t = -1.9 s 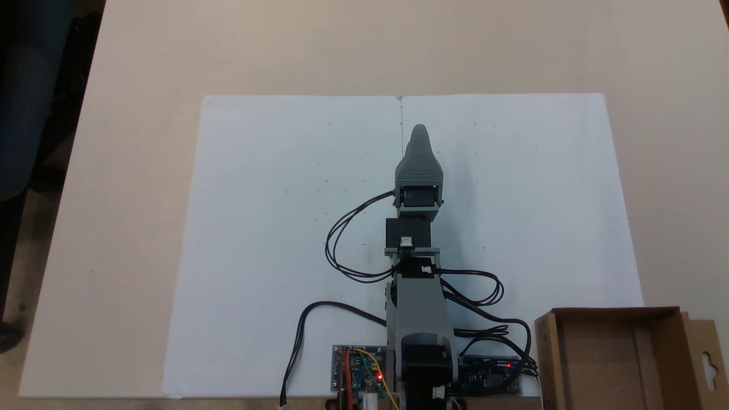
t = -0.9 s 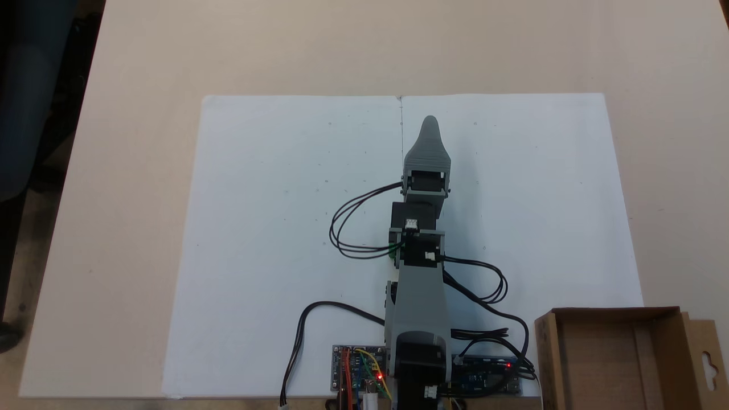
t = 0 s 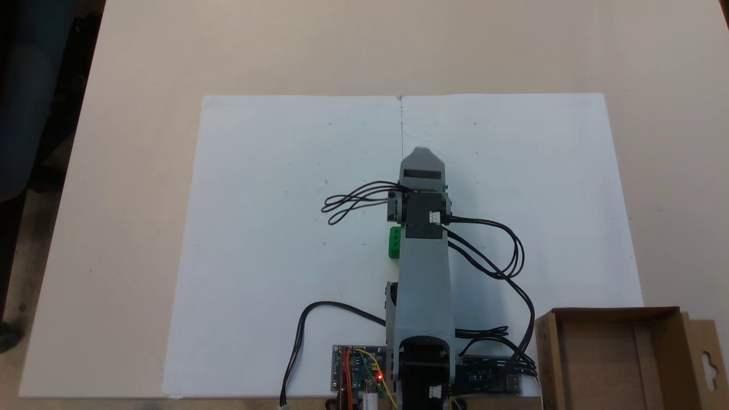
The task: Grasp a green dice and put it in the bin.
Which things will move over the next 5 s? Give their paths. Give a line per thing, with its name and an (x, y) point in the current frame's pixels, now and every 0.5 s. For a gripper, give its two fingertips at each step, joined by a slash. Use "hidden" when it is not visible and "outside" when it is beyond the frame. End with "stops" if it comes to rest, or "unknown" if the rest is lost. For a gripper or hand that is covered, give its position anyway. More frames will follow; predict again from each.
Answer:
grey robot gripper: (421, 148)/(420, 159) (415, 192)/(415, 204) (411, 218)/(412, 230) (408, 230)/(410, 251) (406, 228)/(409, 259) (404, 223)/(408, 262) (400, 218)/(406, 260) (400, 221)/(406, 262) (400, 219)/(405, 260) (401, 223)/(404, 258) (402, 229)/(405, 258)

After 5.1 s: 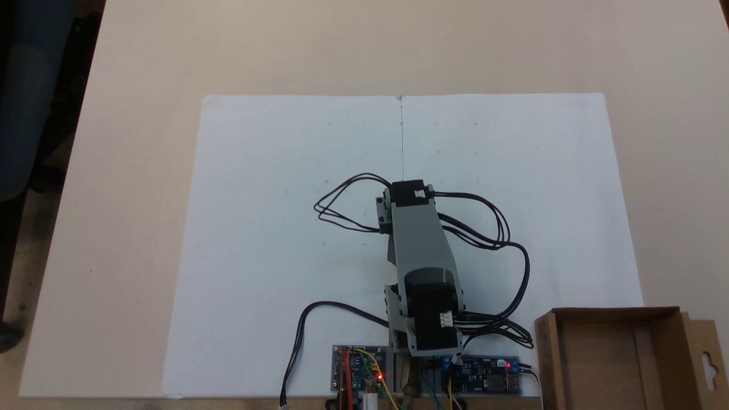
grey robot gripper: (402, 230)/(406, 259) (404, 235)/(407, 263) (404, 235)/(407, 263) (409, 214)/(411, 243) (478, 143)/(468, 171) (634, 237)/(605, 245) (657, 343)/(625, 338) (679, 328)/(641, 325) (653, 211)/(631, 218) (508, 79)/(501, 93) (439, 92)/(436, 104)

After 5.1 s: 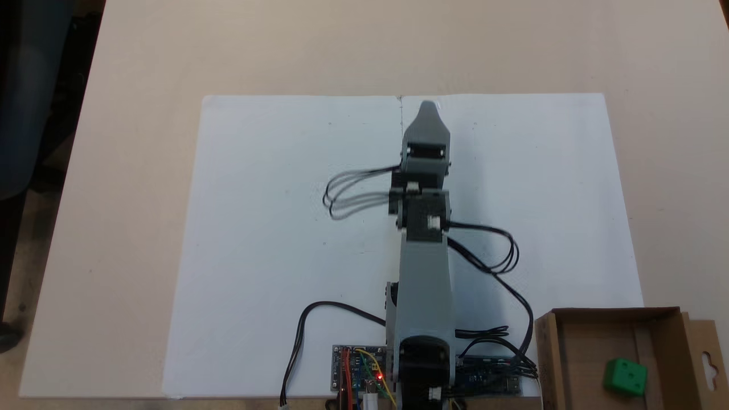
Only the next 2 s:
grey robot gripper: (428, 101)/(426, 113) (417, 154)/(416, 161) (411, 146)/(411, 153) (413, 132)/(412, 138) (417, 126)/(416, 132)

